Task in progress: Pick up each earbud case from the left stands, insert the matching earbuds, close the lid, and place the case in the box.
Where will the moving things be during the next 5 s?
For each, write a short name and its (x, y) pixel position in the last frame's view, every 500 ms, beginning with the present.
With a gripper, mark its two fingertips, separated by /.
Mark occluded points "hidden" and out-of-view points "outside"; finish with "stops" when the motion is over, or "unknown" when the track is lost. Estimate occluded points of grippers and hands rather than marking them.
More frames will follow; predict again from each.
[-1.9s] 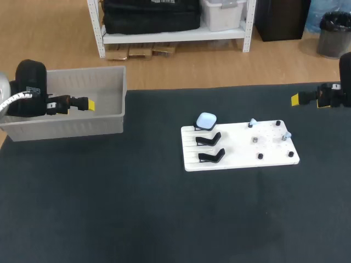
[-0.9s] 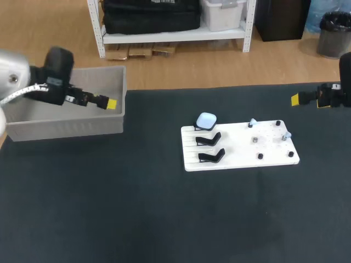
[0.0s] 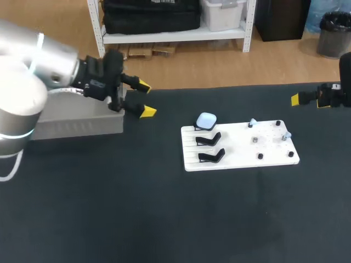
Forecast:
light blue earbud case: (206, 121) (206, 121) (206, 121) (206, 121) (206, 121) (206, 121) (206, 120) (205, 117) (199, 105) (196, 101) (200, 106)
robot's left gripper: (149, 90)/(153, 111) (168, 100)/(170, 121) (185, 106)/(186, 126) (193, 115)/(193, 128) (196, 118)/(197, 127) (201, 118)/(202, 126) (204, 118)/(205, 126) (205, 118)/(205, 123) (199, 98)/(199, 104) (195, 102)/(196, 108) (199, 103)/(200, 109)

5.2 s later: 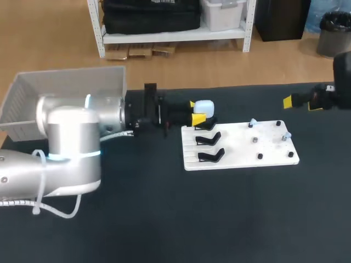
light blue earbud case: (203, 109) (211, 112) (217, 114) (219, 116) (220, 118) (220, 118) (220, 118) (220, 118) (220, 116) (216, 118) (215, 119)
robot's left gripper: (204, 110)/(205, 116) (212, 114)/(213, 120) (218, 116)/(218, 122) (221, 119)/(221, 125) (221, 119)/(221, 125) (221, 119)/(221, 125) (221, 119)/(221, 125) (221, 119)/(221, 125) (221, 119)/(221, 125) (217, 121)/(217, 127) (216, 122)/(216, 128)
robot's right gripper: (286, 106)/(309, 108) (270, 124)/(291, 121) (250, 128)/(271, 124) (240, 131)/(262, 129) (231, 130)/(254, 130) (225, 125)/(248, 125) (224, 124)/(248, 124) (223, 123)/(248, 124) (228, 109)/(252, 109) (261, 115)/(286, 108) (277, 134)/(304, 123)

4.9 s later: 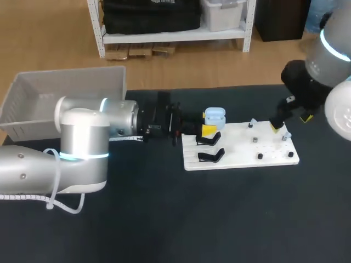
light blue earbud: (287, 135) (287, 135) hidden hidden hidden hidden hidden hidden hidden (257, 115) (253, 115)
robot's right gripper: (276, 131)/(303, 121) (284, 140)/(302, 129) (284, 141)/(297, 131) (284, 141)/(294, 132) (285, 140)/(294, 133) (285, 141)/(293, 135) (287, 141)/(291, 137) (288, 140)/(292, 137) (285, 131)/(290, 128) (265, 121)/(271, 118) (248, 121)/(254, 119)

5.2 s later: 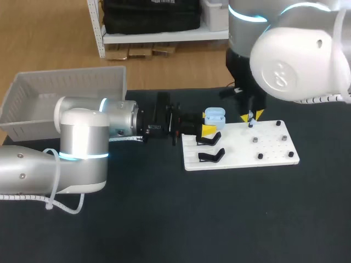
light blue earbud: (251, 115) (241, 111) (236, 112) (232, 111) (225, 111) (223, 112) (221, 114) (220, 115) (221, 116) stops
robot's right gripper: (249, 121)/(255, 119) (240, 116)/(247, 117) (235, 116)/(242, 117) (232, 115)/(238, 116) (225, 115)/(231, 116) (222, 116)/(228, 118) (220, 119)/(226, 120) stops

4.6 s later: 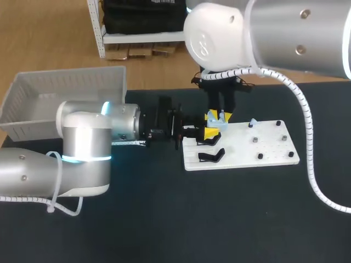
robot's right gripper: (222, 120)/(228, 122) (221, 121)/(226, 122) (212, 115)/(232, 121) (236, 92)/(264, 100) (258, 104)/(273, 109) (256, 117)/(271, 119) (252, 121)/(266, 123) (250, 123)/(264, 125) (251, 123)/(262, 125) (250, 124)/(259, 126) (252, 125)/(258, 126)

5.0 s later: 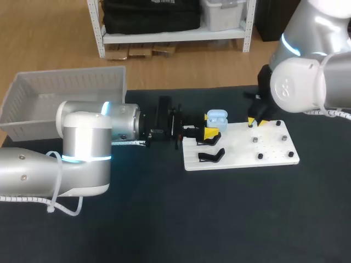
light blue earbud: (254, 123) (255, 120) (257, 114) (246, 101) (237, 94) (228, 99) (222, 107) (217, 112) (215, 113) (216, 115) (216, 117)
robot's right gripper: (252, 125)/(258, 126) (252, 125)/(257, 126) (254, 116)/(260, 117) (248, 94)/(254, 95) (230, 98)/(236, 98) (228, 101)/(234, 100) (218, 112)/(223, 110) (214, 116)/(219, 114) (212, 115)/(217, 113) (213, 118)/(218, 116) (213, 119)/(218, 117)

